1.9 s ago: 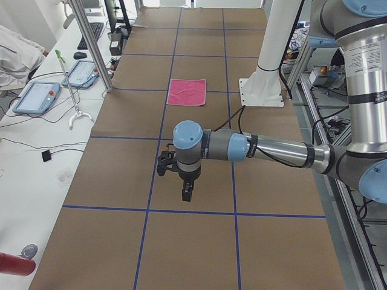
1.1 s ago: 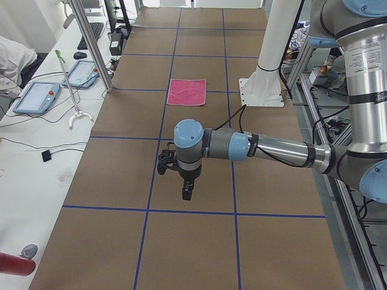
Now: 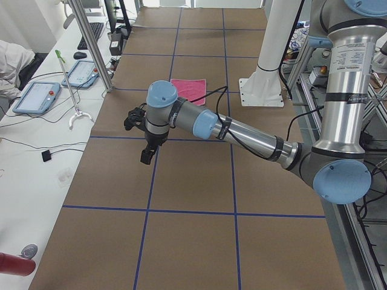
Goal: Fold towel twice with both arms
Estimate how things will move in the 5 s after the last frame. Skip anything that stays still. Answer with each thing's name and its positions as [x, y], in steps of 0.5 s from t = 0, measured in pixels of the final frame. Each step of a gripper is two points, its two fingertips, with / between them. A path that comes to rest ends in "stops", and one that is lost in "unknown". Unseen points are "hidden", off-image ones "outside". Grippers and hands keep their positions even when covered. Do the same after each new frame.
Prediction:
robot's left gripper: [148, 162]/[159, 146] [149, 147]/[159, 130] [165, 128]/[170, 111] [177, 116]/[177, 100] [186, 103]/[183, 88] [193, 98]/[187, 85] [196, 101]/[191, 89] [200, 104]/[195, 92] [201, 106]/[196, 94] [202, 106]/[197, 95] [202, 105]/[198, 96]
robot's right gripper: outside [187, 4]/[186, 0] [185, 16]/[187, 13] [185, 32]/[189, 30] [187, 47]/[194, 47] [188, 60]/[196, 61] [190, 64]/[198, 65] stops

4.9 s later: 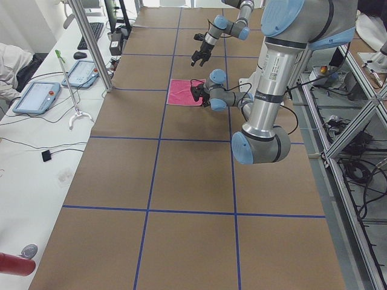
pink and grey towel: [187, 92] [187, 92] [187, 92] [187, 92] [187, 92] [187, 92] [187, 92] [189, 91] [193, 89] stops
robot's left gripper: [202, 105]/[198, 96] [203, 105]/[199, 96] [204, 104]/[201, 97] [202, 100]/[202, 100] [202, 100]/[202, 100] [202, 100]/[202, 100] [202, 100]/[202, 100] [201, 99]/[201, 99] [204, 94]/[204, 94] [211, 88]/[211, 88] [211, 88]/[211, 88]
robot's right gripper: [192, 65]/[200, 65] [192, 65]/[200, 65] [192, 66]/[200, 66] [194, 68]/[202, 68] [198, 75]/[205, 74] [201, 79]/[207, 78] [203, 80]/[205, 80] [204, 79]/[204, 79] [205, 72]/[205, 72] [212, 68]/[212, 68] [206, 70]/[207, 70]

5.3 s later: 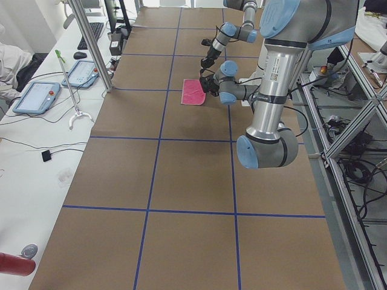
robot's left gripper: [208, 91]/[208, 91] [202, 90]/[202, 90] [196, 90]/[196, 90] [192, 91]/[192, 91] [190, 93]/[190, 93] [189, 95]/[189, 95] [188, 96]/[188, 95] [189, 99]/[187, 91] [191, 99]/[188, 86] [195, 100]/[192, 87] [196, 104]/[193, 91]
robot's right gripper: [201, 72]/[201, 72] [196, 71]/[196, 71] [195, 72]/[195, 72] [194, 71]/[194, 71] [191, 73]/[191, 73] [189, 73]/[189, 73] [188, 73]/[188, 73] [185, 73]/[187, 73] [180, 70]/[188, 68] [177, 61]/[182, 57] [175, 46]/[177, 41]

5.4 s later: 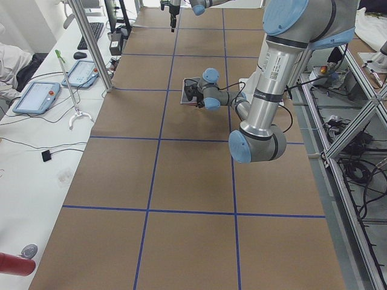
pink and grey towel: [190, 91] [190, 91] [190, 91] [190, 91] [190, 91] [190, 91] [190, 91] [190, 91] [188, 97] [187, 102] [186, 105]
robot's left gripper: [197, 106]/[193, 95] [197, 105]/[194, 97] [197, 105]/[194, 96] [198, 105]/[195, 97] [198, 104]/[196, 99] [198, 103]/[196, 99] [197, 102]/[197, 101] [196, 101]/[196, 101] [192, 104]/[192, 104] [189, 110]/[189, 110] [189, 107]/[189, 107]
robot's right gripper: [173, 32]/[172, 26] [171, 17]/[169, 12] [174, 7]/[173, 2] [178, 4]/outside stops

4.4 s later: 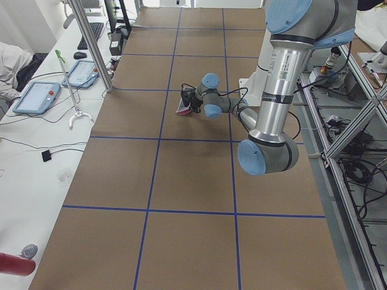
pink and grey towel: [187, 101] [186, 105] [186, 104] [187, 100] [189, 95] stops
robot's left gripper: [190, 109]/[190, 109] [189, 109]/[189, 109] [187, 100]/[187, 100] [188, 90]/[187, 90] [194, 84]/[194, 84] [195, 83]/[195, 83] [195, 87]/[194, 79] [191, 92]/[191, 79] [183, 106]/[186, 94] [167, 139]/[174, 127] [171, 189]/[179, 171]
robot's right gripper: [178, 4]/outside [178, 3]/outside [178, 3]/outside [178, 4]/outside [178, 4]/outside [178, 4]/outside [178, 4]/outside [181, 5]/[181, 0] [185, 7]/[186, 2] stops

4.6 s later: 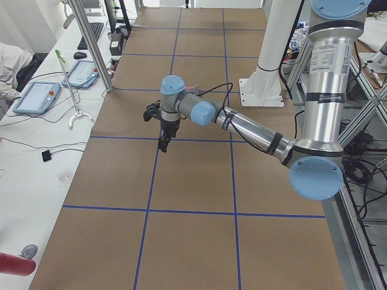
robot's left gripper: [164, 152]/[173, 139] [175, 196]/[182, 177] [181, 208]/[186, 187] [183, 210]/[187, 189] [187, 213]/[192, 192] stops

